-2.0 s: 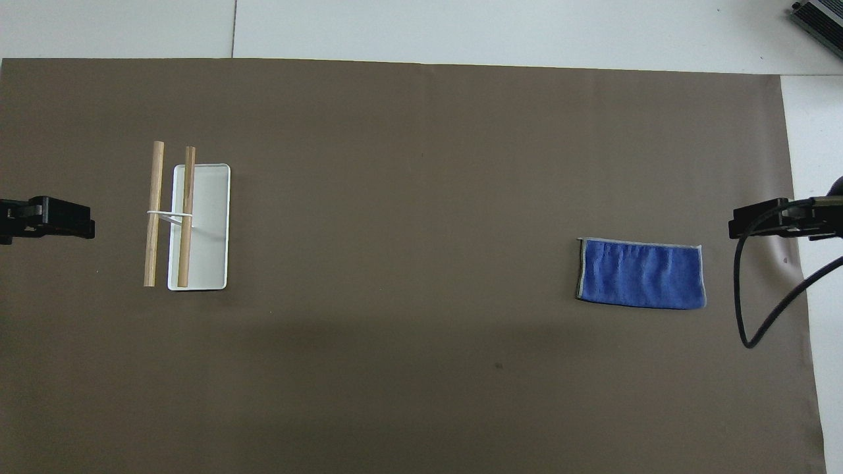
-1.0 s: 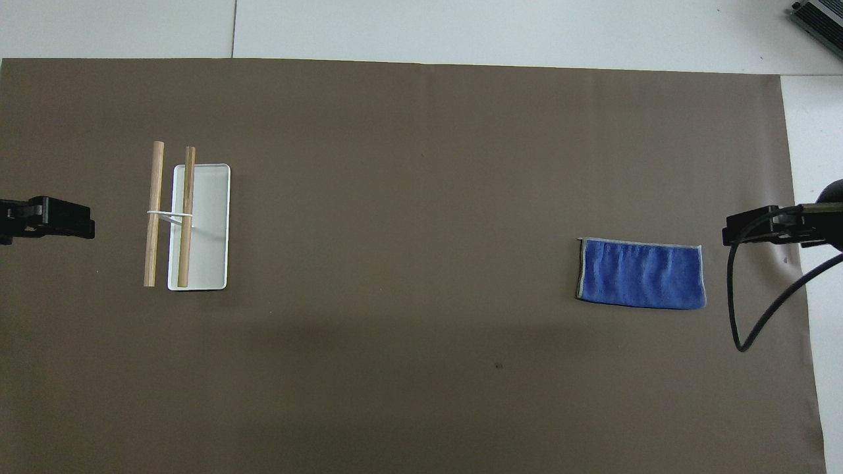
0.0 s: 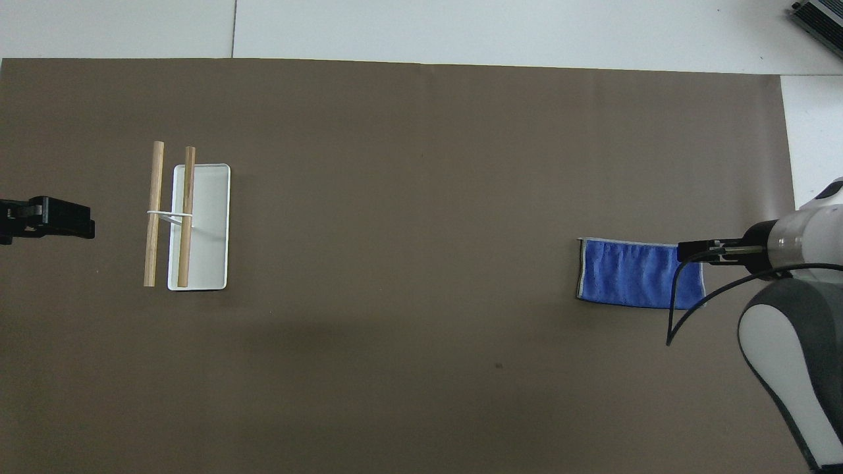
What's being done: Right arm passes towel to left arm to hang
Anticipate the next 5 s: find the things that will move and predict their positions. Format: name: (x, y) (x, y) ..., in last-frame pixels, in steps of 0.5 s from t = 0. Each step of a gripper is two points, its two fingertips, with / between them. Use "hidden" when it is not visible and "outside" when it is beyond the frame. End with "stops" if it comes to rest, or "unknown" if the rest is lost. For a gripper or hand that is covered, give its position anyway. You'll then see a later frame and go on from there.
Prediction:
blue towel: (641, 274) (641, 274) (641, 274) (641, 274) (640, 270) (639, 256) (634, 237) (606, 227) (550, 225) (465, 202) (407, 198)
robot's left gripper: (84, 228)/(6, 234) (84, 228)/(6, 234) (84, 228)/(6, 234) (84, 228)/(6, 234) (84, 228)/(6, 234) (84, 228)/(6, 234) (84, 228)/(6, 234) (84, 228)/(6, 234) (89, 227)/(11, 232) (133, 167)/(81, 209) (210, 144)/(191, 206)
robot's right gripper: (712, 258)/(660, 259) (692, 263)/(646, 261) (682, 270)/(637, 269) (665, 271)/(643, 270) (654, 270)/(653, 270) (661, 252)/(660, 252) (663, 227)/(662, 227) (634, 211)/(633, 210) (569, 203)/(568, 202) (486, 180)/(485, 178) (433, 180)/(433, 178)

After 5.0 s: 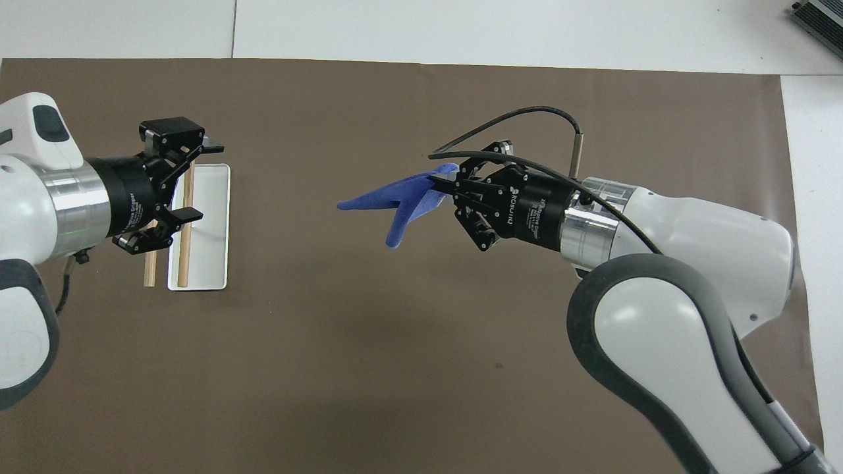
blue towel: (404, 198) (358, 198) (343, 186) (341, 184) (345, 186) (347, 190) (328, 197) (282, 200) (223, 190) (172, 190) (152, 191)
robot's left gripper: (212, 145)/(193, 207) (273, 150)/(262, 216) (302, 165)/(292, 225) (298, 154)/(290, 212) (301, 168)/(298, 192) (299, 178)/(298, 180) (282, 170)/(282, 172) (215, 153)/(214, 154) (122, 156)/(122, 157) (82, 159)/(82, 160) (74, 165)/(74, 166)
robot's right gripper: (431, 181)/(431, 179) (388, 184)/(388, 182) (377, 170)/(378, 168) (377, 169)/(378, 167) (378, 168)/(379, 166) (381, 168)/(384, 161) (415, 186)/(423, 140) (506, 180)/(490, 140) (583, 180)/(542, 164) (689, 174)/(633, 169) (795, 190)/(728, 179)

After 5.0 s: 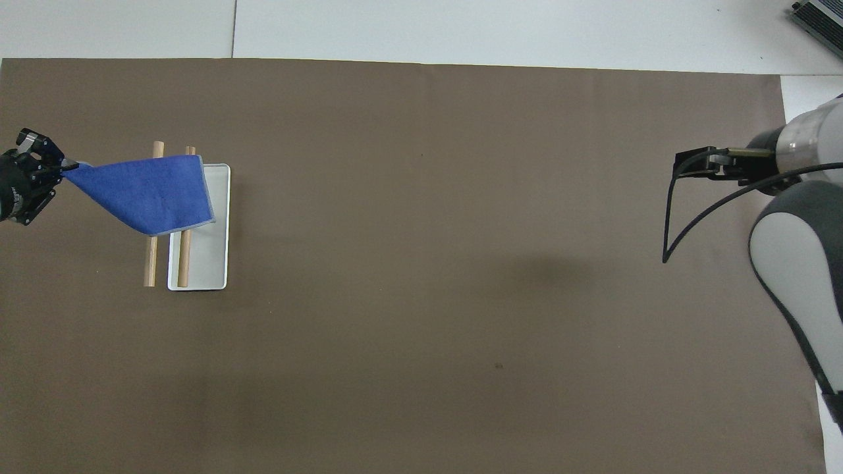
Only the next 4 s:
blue towel: (151, 191) (165, 198) (167, 199) (178, 203) stops
robot's left gripper: (76, 166)/(76, 167) (102, 160)/(102, 162) (91, 143)/(79, 172) (63, 129)/(46, 159) (57, 137)/(28, 162) (55, 183)/(15, 206) (35, 210)/outside (35, 217)/outside (50, 212)/outside
robot's right gripper: (800, 192)/(732, 180) (832, 224)/(759, 211) (814, 237)/(742, 225) (799, 241)/(727, 231) (787, 240)/(715, 231) (797, 238)/(725, 226) stops

